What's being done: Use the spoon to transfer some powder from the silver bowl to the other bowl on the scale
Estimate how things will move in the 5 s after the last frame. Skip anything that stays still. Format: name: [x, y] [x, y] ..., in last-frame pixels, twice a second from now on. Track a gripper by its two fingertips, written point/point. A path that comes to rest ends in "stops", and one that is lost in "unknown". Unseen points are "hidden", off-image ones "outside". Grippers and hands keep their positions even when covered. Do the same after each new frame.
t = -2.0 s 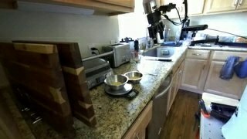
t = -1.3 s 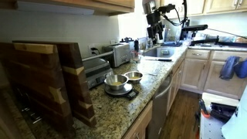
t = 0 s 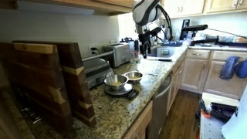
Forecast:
gripper: [149, 54]/[145, 58] [148, 63]/[144, 68] [148, 64]/[144, 69] [144, 70]/[141, 74] [143, 71]/[140, 76] [143, 69]/[140, 74] [146, 68]/[142, 72] [145, 70]/[142, 73] [143, 71]/[141, 73] [141, 72]/[140, 73] [140, 72]/[139, 73]

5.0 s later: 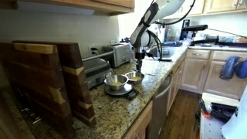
metal spoon: [142, 73] [142, 72] [142, 72] [143, 69] [143, 66] [143, 63] [144, 62] [145, 61] [145, 61] [145, 62] [142, 63]
gripper: [140, 72]/[139, 73] [139, 73]/[139, 73] [140, 72]/[139, 73] [142, 70]/[142, 70] [143, 67]/[143, 67] [141, 64]/[141, 64] [142, 63]/[142, 63] [143, 62]/[144, 62] [143, 62]/[144, 62] [143, 64]/[143, 64] [140, 64]/[141, 64]

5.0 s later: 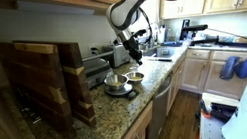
metal spoon: [142, 63] [142, 62] [143, 61] [144, 62] [145, 64] [145, 66] [144, 66] [143, 67] [141, 67] [140, 67] [139, 68]
gripper: [140, 64]/[141, 64] [140, 63]/[141, 63] [141, 62]/[142, 62] [143, 64]/[143, 64] [143, 67]/[144, 67] [143, 68]/[144, 69] [143, 70]/[143, 70] [141, 70]/[142, 71] [140, 71]/[140, 71] [138, 71]/[139, 71] [137, 71]/[138, 71]

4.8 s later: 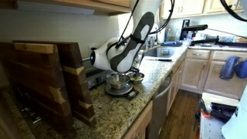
metal spoon: [139, 67] [139, 70] [140, 71] [141, 71] [142, 71] [142, 70] [142, 68] [139, 64] [132, 62] [131, 62] [133, 65]
gripper: [137, 71]/[138, 71] [138, 73]/[139, 73] [139, 75]/[139, 75] [138, 75]/[139, 75] [139, 73]/[140, 73] [141, 72]/[142, 72] [141, 69]/[141, 70] [137, 64]/[137, 64] [128, 60]/[128, 61] [130, 63]/[131, 63] [131, 66]/[131, 67]

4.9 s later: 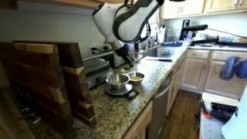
metal spoon: [133, 64] [131, 66] [128, 65] [125, 65] [125, 64] [124, 62] [123, 61] [122, 59] [123, 59] [126, 60] [129, 60]
gripper: [131, 66]/[131, 66] [128, 68]/[128, 68] [124, 69]/[125, 69] [121, 68]/[121, 69] [121, 65]/[122, 66] [120, 62]/[120, 63] [118, 61]/[119, 62] [117, 60]/[118, 61] [118, 59]/[118, 60] [122, 63]/[122, 64] [126, 60]/[126, 61]

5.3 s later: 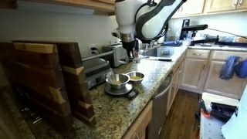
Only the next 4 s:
metal spoon: [132, 59] [136, 62] [139, 63] [141, 65] [144, 68] [144, 70] stops
gripper: [130, 60]/[130, 61] [134, 62]/[134, 63] [137, 63]/[137, 64] [139, 65]/[139, 65] [142, 68]/[141, 68] [142, 69]/[142, 70] [142, 69]/[141, 70] [142, 66]/[139, 69] [141, 59]/[137, 63]

